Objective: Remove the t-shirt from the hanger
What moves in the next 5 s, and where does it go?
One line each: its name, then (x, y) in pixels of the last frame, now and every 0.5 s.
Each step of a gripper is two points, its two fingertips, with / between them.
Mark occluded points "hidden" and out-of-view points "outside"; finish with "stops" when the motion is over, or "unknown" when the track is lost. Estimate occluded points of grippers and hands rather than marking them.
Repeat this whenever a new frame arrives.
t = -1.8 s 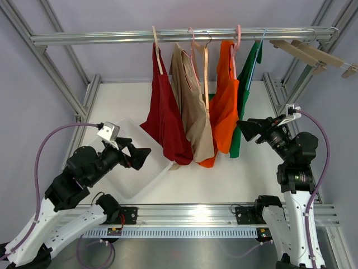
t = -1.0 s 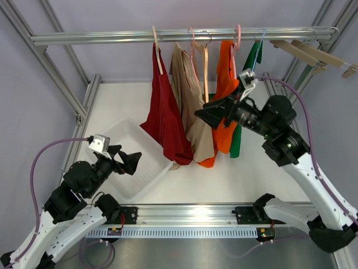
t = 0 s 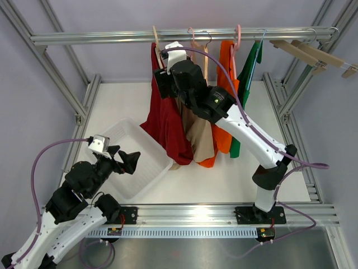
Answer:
dark red t-shirt: (167, 118) (166, 117) (166, 117) (166, 116) (163, 107) (160, 98) (167, 109) (171, 120) (174, 129) (173, 131) (170, 129)
cream plastic hanger: (162, 70) (162, 70) (162, 69) (162, 69) (161, 67) (160, 65) (171, 84) (177, 105) (179, 115) (177, 118) (174, 119)
robot's left gripper: (119, 146)/(139, 152) (119, 146)/(138, 152) (119, 146)/(138, 152) (119, 146)/(139, 152) (124, 146)/(143, 151) (133, 138)/(150, 141) (137, 129)/(151, 130) (160, 115)/(171, 116) (169, 106)/(178, 107) (168, 102)/(177, 99) (170, 100)/(172, 99)
robot's right gripper: (161, 84)/(178, 76) (152, 68)/(165, 62) (151, 68)/(167, 62) (161, 79)/(178, 73) (166, 84)/(167, 83) (167, 79)/(168, 79) (179, 93)/(181, 93) (184, 125)/(185, 124) (186, 136)/(187, 136) (186, 136)/(187, 135) (183, 139)/(185, 139)

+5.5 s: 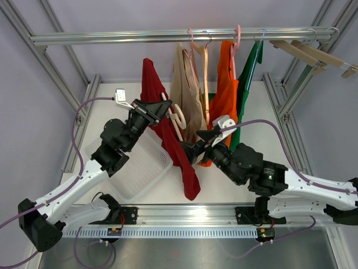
dark red t-shirt: (167, 127) (169, 128) (170, 129) (169, 122) (168, 107) (170, 100) (174, 95) (172, 96) (176, 103) (185, 108) (187, 118)
cream plastic hanger: (171, 121) (173, 123) (173, 123) (172, 115) (175, 97) (182, 90) (189, 87) (189, 83) (194, 88) (212, 108) (214, 130)
robot's left gripper: (169, 100)/(169, 100) (171, 103)/(172, 103) (171, 105)/(172, 105) (163, 116)/(173, 117) (176, 143)/(185, 153) (182, 150)/(197, 161) (195, 160)/(195, 161) (185, 181)/(185, 181) (188, 190)/(188, 190) (175, 150)/(175, 150) (158, 108)/(178, 115)
robot's right gripper: (180, 142)/(196, 132) (172, 129)/(187, 120) (178, 120)/(178, 120) (180, 115)/(180, 114) (179, 88)/(180, 88) (192, 84)/(192, 84) (198, 81)/(199, 81) (193, 71)/(193, 71) (210, 67)/(211, 67) (233, 91)/(234, 91) (233, 121)/(233, 121)

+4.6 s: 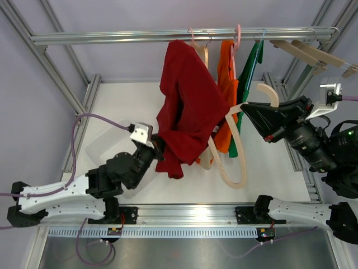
dark red t-shirt: (189, 109) (186, 122) (189, 121) (134, 84) (122, 106) (126, 140) (128, 150) (139, 152) stops
cream plastic hanger: (218, 114) (213, 136) (218, 142) (225, 182) (230, 176) (216, 158) (191, 133) (172, 111) (161, 94) (157, 92) (157, 91)
robot's left gripper: (166, 132)/(166, 132) (171, 110)/(175, 112) (161, 96)/(162, 97) (113, 37)/(114, 37) (106, 66)/(107, 66) (107, 118)/(107, 118) (105, 135)/(125, 133) (109, 134)/(129, 132) (146, 132)/(156, 134) (167, 122)/(175, 125) (167, 123)/(177, 125)
robot's right gripper: (240, 103)/(241, 102) (235, 124)/(235, 124) (250, 132)/(250, 132) (239, 161)/(239, 160) (247, 158)/(247, 157) (227, 137)/(228, 137) (194, 112)/(194, 112) (168, 93)/(169, 93) (153, 70)/(154, 70) (152, 76)/(153, 76) (156, 75)/(156, 74)

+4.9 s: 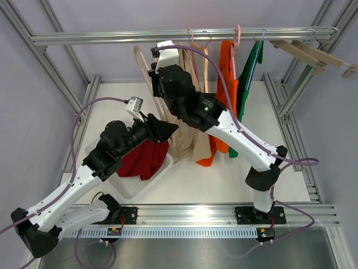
cream plastic hanger: (158, 92) (156, 86) (151, 75) (146, 71) (142, 69) (140, 69) (138, 69) (137, 69) stops
robot's left gripper: (168, 122)/(177, 125) (171, 122)/(172, 123) (168, 112)/(170, 112) (160, 97)/(161, 97) (157, 94)/(158, 93) (154, 93)/(155, 92) (152, 95)/(154, 92) (148, 98)/(153, 93) (122, 102)/(134, 97) (104, 114)/(121, 113) (123, 127)/(137, 133)
robot's right gripper: (155, 75)/(155, 75) (159, 72)/(159, 72) (166, 91)/(190, 85) (198, 99)/(220, 94) (182, 109)/(203, 103) (182, 111)/(203, 105) (187, 110)/(208, 104) (195, 100)/(207, 96) (193, 74)/(205, 72) (187, 73)/(196, 71) (190, 72)/(191, 71)

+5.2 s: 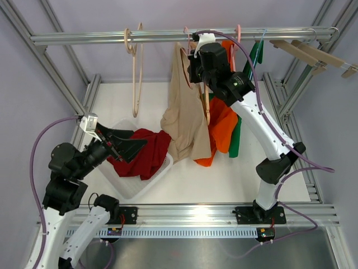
beige t-shirt: (185, 113) (188, 110) (190, 119) (190, 118) (188, 121) (184, 126) (184, 123) (184, 124) (181, 126) (168, 108) (133, 111)
thin pink wire hanger: (191, 72) (197, 72) (200, 91) (203, 95) (203, 96) (205, 100) (230, 107) (244, 117) (246, 128) (264, 136) (261, 131)
robot's left gripper: (134, 131)/(146, 139) (167, 142)/(181, 155) (190, 149)/(206, 163) (210, 162)/(214, 166) (213, 180)/(214, 180) (202, 195)/(202, 195) (187, 158)/(188, 158) (171, 119)/(176, 121) (174, 104)/(174, 104) (160, 79)/(160, 79) (92, 54)/(93, 54)
robot's right gripper: (190, 69)/(190, 69) (198, 71)/(198, 71) (203, 94)/(203, 94) (205, 98)/(205, 98) (204, 93)/(204, 93) (203, 79)/(203, 79) (234, 101)/(234, 101) (245, 118)/(245, 118) (250, 127)/(250, 127) (274, 137)/(274, 137) (275, 129)/(275, 129)

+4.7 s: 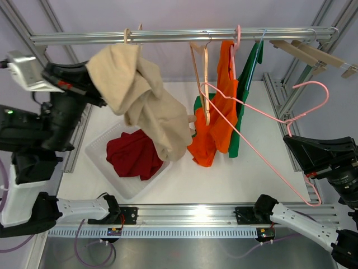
beige t-shirt: (145, 99) (121, 122) (117, 126) (124, 144) (128, 158) (136, 159) (136, 162) (136, 165) stops
thin pink wire hanger: (270, 133) (253, 129) (233, 130) (219, 130) (206, 125) (199, 115) (191, 92) (178, 74) (171, 71) (163, 72) (157, 71)
robot's left gripper: (115, 53)/(115, 53) (106, 63)/(107, 64) (94, 75)/(94, 75) (100, 117)/(101, 117) (122, 150)/(124, 149) (118, 155)/(136, 147) (108, 150)/(124, 141) (111, 148)/(128, 145) (124, 149)/(141, 155) stops
robot's right gripper: (284, 133)/(284, 133) (265, 127)/(265, 127) (236, 124)/(236, 124) (223, 122)/(223, 122) (205, 117)/(205, 117) (196, 108)/(196, 108) (188, 84)/(188, 84) (174, 66)/(174, 66) (167, 65)/(167, 65) (166, 75)/(177, 73) (211, 74)/(219, 73)

